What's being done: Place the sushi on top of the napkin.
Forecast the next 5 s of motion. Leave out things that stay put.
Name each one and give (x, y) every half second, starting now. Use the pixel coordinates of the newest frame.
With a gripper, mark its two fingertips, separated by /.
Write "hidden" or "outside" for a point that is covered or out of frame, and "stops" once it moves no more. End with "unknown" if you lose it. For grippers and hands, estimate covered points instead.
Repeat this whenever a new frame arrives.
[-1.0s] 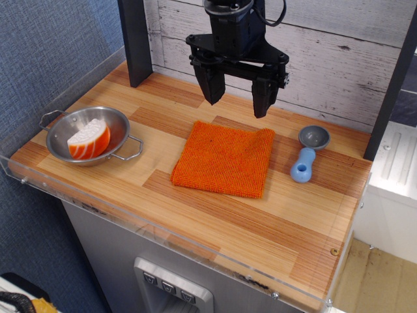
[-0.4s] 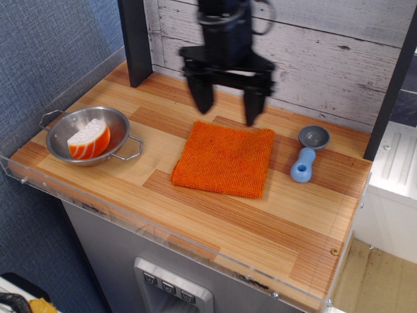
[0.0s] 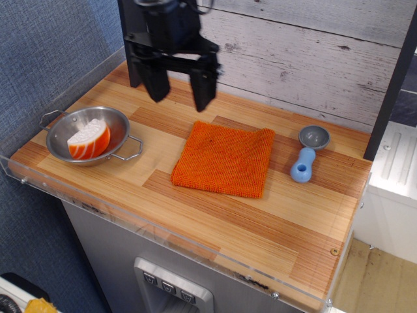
salmon sushi piece: (89, 140) (89, 140) (89, 140) (89, 140) (89, 140) (89, 142) (87, 143) (89, 144) (89, 147) (91, 100) (162, 91)
two-handled steel pan: (88, 136) (88, 136) (88, 136) (88, 136) (88, 136) (91, 138) (91, 140) stops
black robot gripper: (158, 102)/(200, 112) (96, 95)/(136, 104) (40, 97)/(76, 106) (49, 109)/(84, 120) (71, 127)/(106, 140) (73, 142)/(107, 154) (72, 145)/(106, 156) (74, 146)/(101, 156) (74, 150)/(100, 158) (75, 101)/(102, 108) (146, 91)/(177, 99)

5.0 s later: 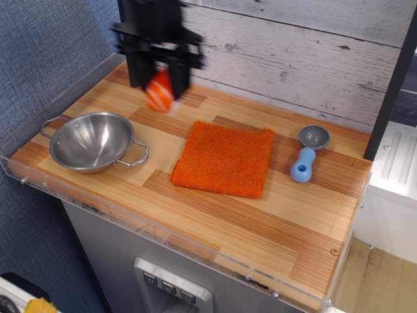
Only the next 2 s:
salmon sushi piece: (162, 91) (194, 124) (214, 153) stops
black robot gripper: (146, 91)/(177, 99) (179, 124)/(208, 133) (199, 153)/(227, 163) (197, 158)/(229, 168) (192, 156)/(233, 169)

